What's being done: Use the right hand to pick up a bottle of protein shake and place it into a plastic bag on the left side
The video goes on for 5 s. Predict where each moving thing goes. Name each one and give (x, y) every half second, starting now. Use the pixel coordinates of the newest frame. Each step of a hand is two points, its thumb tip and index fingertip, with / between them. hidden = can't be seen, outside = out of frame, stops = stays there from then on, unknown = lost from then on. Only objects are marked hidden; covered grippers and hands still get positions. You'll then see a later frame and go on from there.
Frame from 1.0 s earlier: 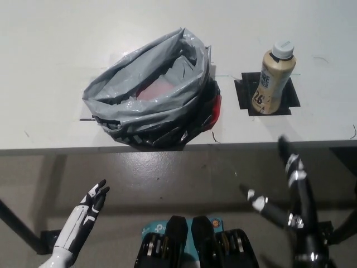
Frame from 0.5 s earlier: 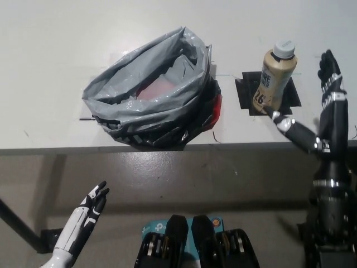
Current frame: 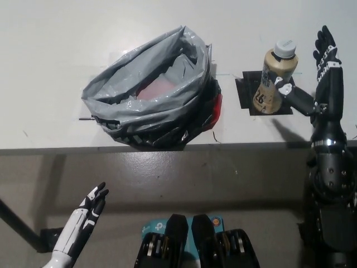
tan protein shake bottle: (274, 79) (274, 79) (274, 79) (272, 76) (283, 67) (284, 59) (265, 12) (177, 0) (136, 26) (136, 50) (141, 73)
left robot hand: (97, 188)/(104, 183) (97, 186)/(105, 181) (98, 185)/(105, 180) (98, 184)/(106, 179) (95, 180)/(103, 175) (96, 175)/(104, 170) (95, 175)/(103, 170) (97, 177)/(105, 172) (98, 174)/(106, 169) (99, 176)/(107, 171) (101, 176)/(109, 171)
right robot hand: (269, 73)/(325, 26) (267, 65)/(319, 22) (263, 50)/(314, 8) (249, 50)/(293, 10) (265, 78)/(302, 58) (269, 66)/(300, 56) (244, 13)/(278, 9) (166, 6)/(191, 0) (153, 44)/(138, 10) (157, 70)/(133, 27) (143, 61)/(131, 13)

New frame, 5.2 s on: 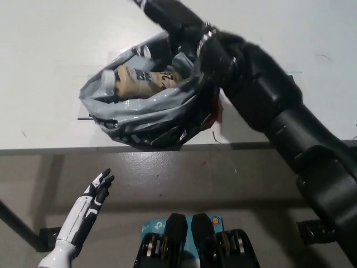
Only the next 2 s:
right robot hand: (133, 50)/(128, 0) outside (283, 83)/(304, 0) (269, 159)/(301, 80) (248, 220)/(280, 158)

